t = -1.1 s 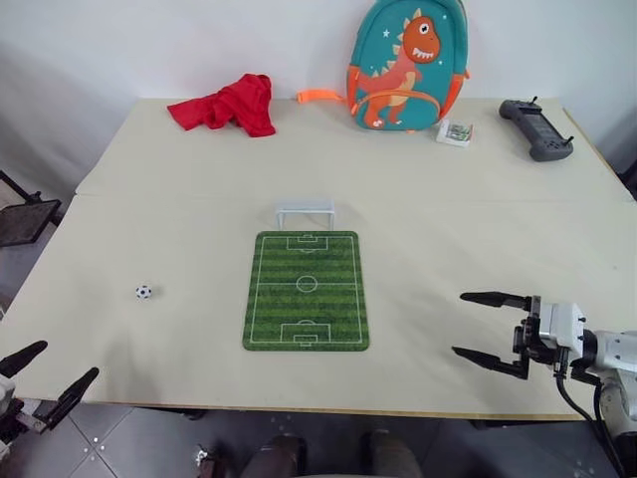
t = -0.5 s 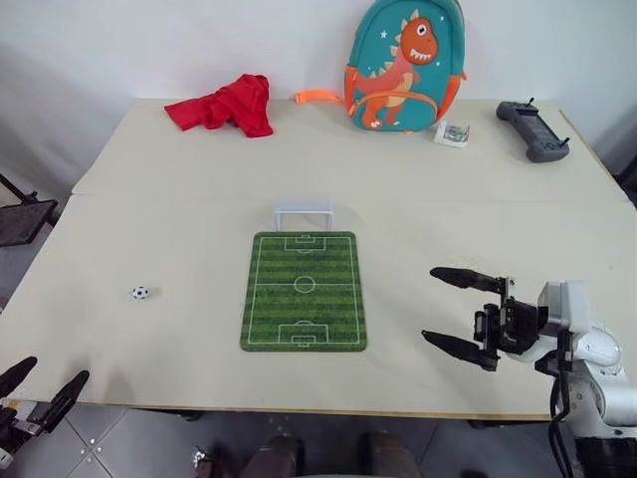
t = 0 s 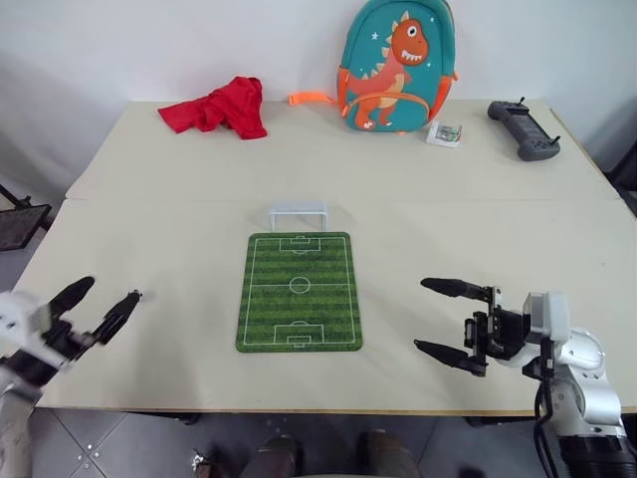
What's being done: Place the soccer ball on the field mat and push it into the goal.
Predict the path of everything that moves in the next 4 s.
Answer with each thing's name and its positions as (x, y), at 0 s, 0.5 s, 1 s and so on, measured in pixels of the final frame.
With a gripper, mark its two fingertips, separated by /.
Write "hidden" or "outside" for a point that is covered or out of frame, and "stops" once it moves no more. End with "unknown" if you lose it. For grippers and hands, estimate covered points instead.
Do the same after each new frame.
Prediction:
small soccer ball: (134, 296) (167, 294) (210, 291) (250, 294) (283, 320) (296, 333) stops
left gripper: (94, 279)/(137, 294) (160, 270)/(192, 285) (218, 272)/(236, 288) (271, 279)/(277, 297) (303, 309)/(305, 327) (318, 314)/(322, 343) (305, 325)/(308, 346) (292, 348)/(293, 356) (305, 344)/(306, 352)
right gripper: (420, 282)/(414, 342) (420, 282)/(414, 342) (427, 287)/(423, 347) (431, 294)/(429, 354) (427, 307)/(427, 369) (425, 310)/(424, 373) (430, 310)/(427, 371) (439, 308)/(433, 366) (438, 309)/(431, 366)

